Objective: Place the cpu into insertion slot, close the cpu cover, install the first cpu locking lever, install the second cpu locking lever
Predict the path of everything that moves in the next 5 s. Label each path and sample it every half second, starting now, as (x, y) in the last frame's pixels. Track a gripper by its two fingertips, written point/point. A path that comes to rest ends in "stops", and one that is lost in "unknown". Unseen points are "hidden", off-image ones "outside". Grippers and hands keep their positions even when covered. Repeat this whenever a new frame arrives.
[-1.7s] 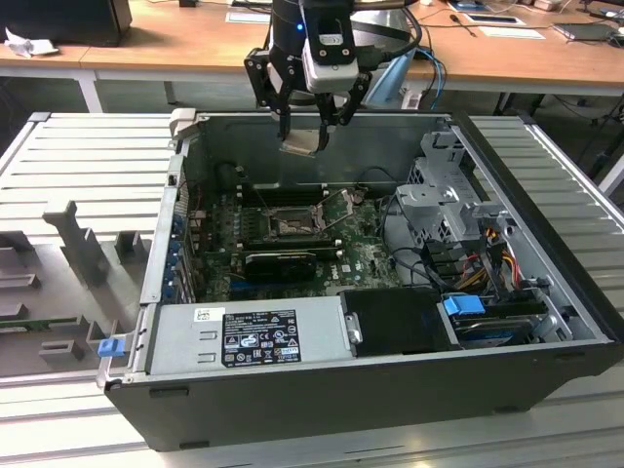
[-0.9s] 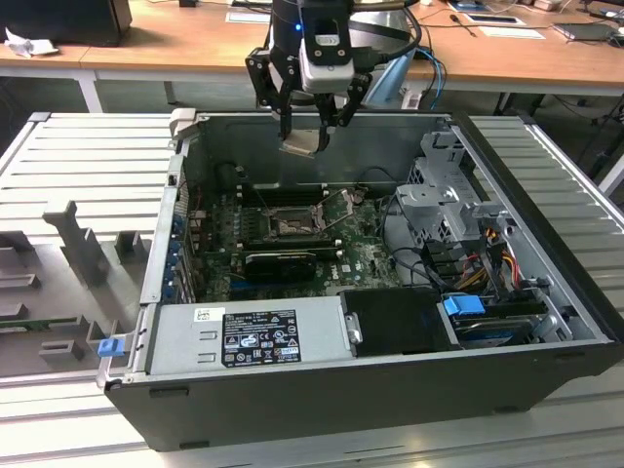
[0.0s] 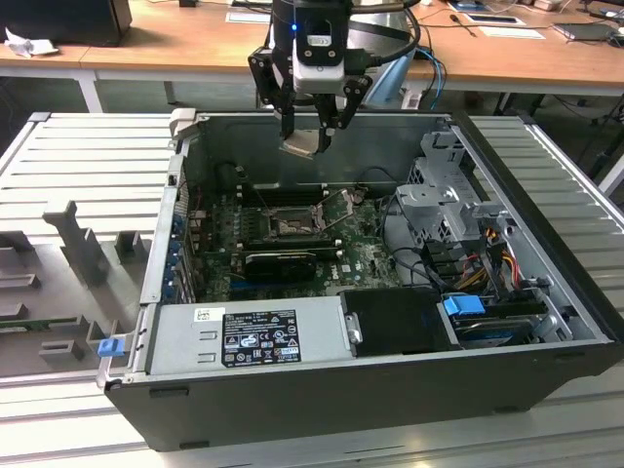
gripper: (321, 150)/(291, 139) (322, 151)/(292, 139) (322, 152)/(293, 139) (322, 154)/(295, 140) (322, 157)/(297, 141) (322, 159)/(300, 142) (321, 161)/(301, 143) (321, 162)/(303, 144) (320, 164)/(305, 145) stops

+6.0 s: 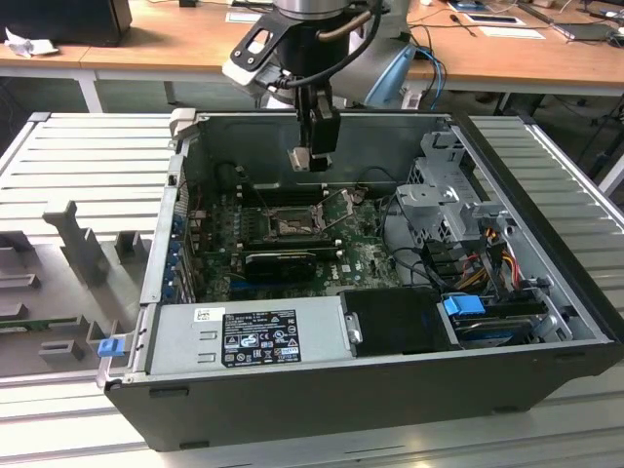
silver CPU chip: (308, 158) (308, 162) (308, 166) (307, 170) (307, 175) (307, 177) (306, 179) (306, 180) stops
gripper: (317, 171)/(310, 150) (316, 176)/(310, 155) (315, 183)/(310, 162) (315, 186)/(310, 165) (315, 188)/(309, 167) (314, 190)/(309, 169) (314, 192)/(309, 171) (314, 193)/(309, 173) stops

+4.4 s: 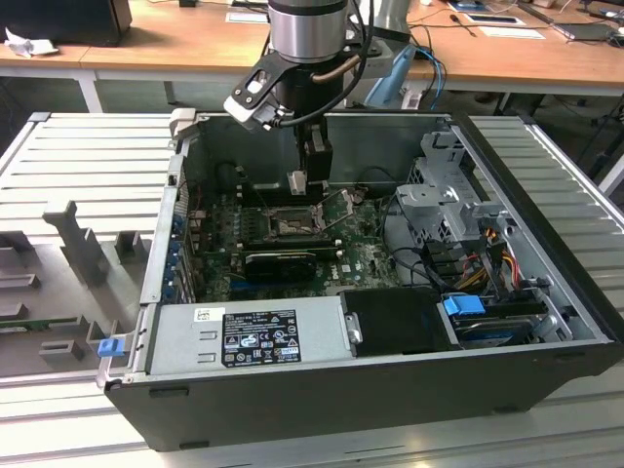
silver CPU chip: (306, 182) (306, 184) (306, 185) (305, 186) (305, 187) (305, 188) (305, 189) (305, 191) (304, 194) (303, 198) (301, 203)
gripper: (314, 195)/(308, 174) (313, 196)/(308, 176) (313, 198)/(308, 177) (313, 199)/(308, 178) (313, 200)/(308, 179) (313, 201)/(308, 180) (312, 202)/(307, 182) (312, 204)/(307, 183) (310, 207)/(306, 186) (309, 212)/(305, 192) (309, 218)/(305, 198)

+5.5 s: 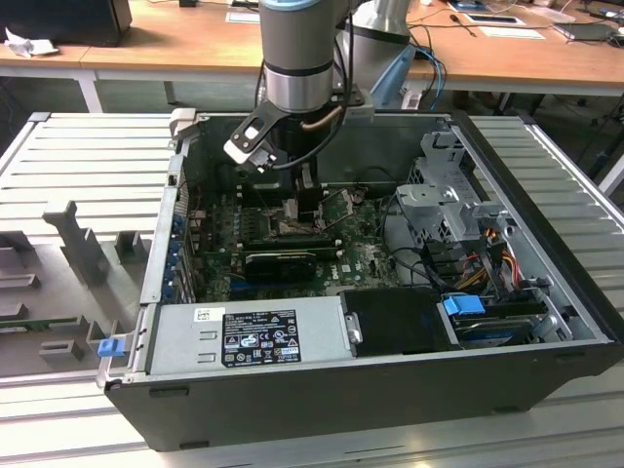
silver CPU chip: (300, 208) (299, 210) (297, 213) (295, 215) (294, 217) (294, 219) stops
gripper: (305, 222)/(302, 202) (302, 222)/(298, 202) (298, 227)/(296, 207) (298, 229)/(296, 209) (298, 229)/(296, 210) stops

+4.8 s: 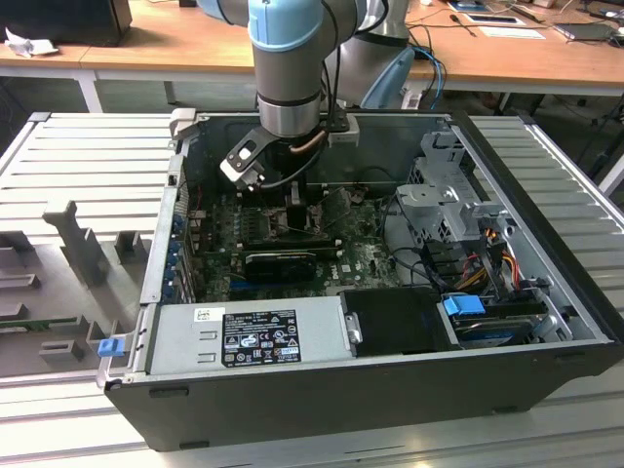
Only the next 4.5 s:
gripper: (297, 235)/(295, 212) (297, 234)/(295, 211) (297, 232)/(295, 210) (297, 229)/(296, 214) (297, 222)/(297, 221) (297, 221)/(297, 220) stops

